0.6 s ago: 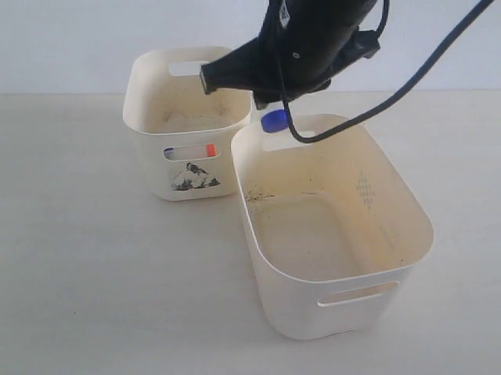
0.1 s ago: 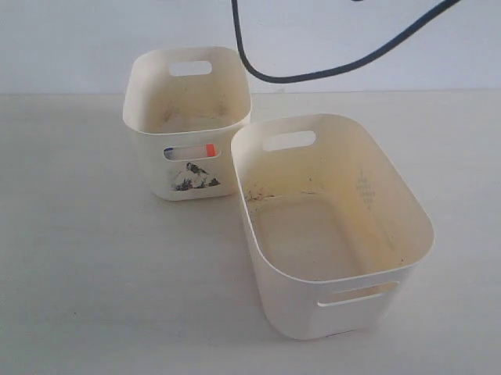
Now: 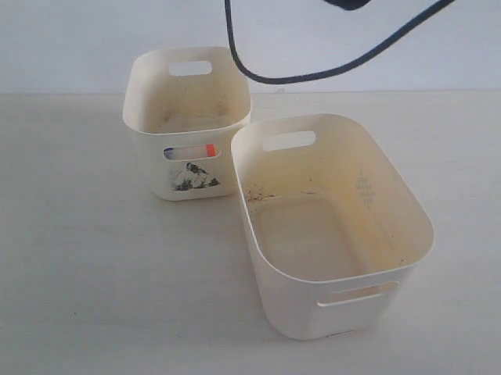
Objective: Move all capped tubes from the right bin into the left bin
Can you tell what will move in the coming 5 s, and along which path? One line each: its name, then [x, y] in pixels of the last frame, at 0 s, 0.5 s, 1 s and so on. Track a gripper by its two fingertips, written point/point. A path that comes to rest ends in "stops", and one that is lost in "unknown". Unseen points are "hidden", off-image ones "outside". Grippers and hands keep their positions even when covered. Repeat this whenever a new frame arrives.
orange-capped tube: [192, 152] [189, 143] [186, 134] stops
robot's right gripper: outside [179, 45]/[202, 49] [172, 71]/[234, 82] [269, 50]/[271, 50] [296, 36]/[297, 36] outside outside outside outside stops

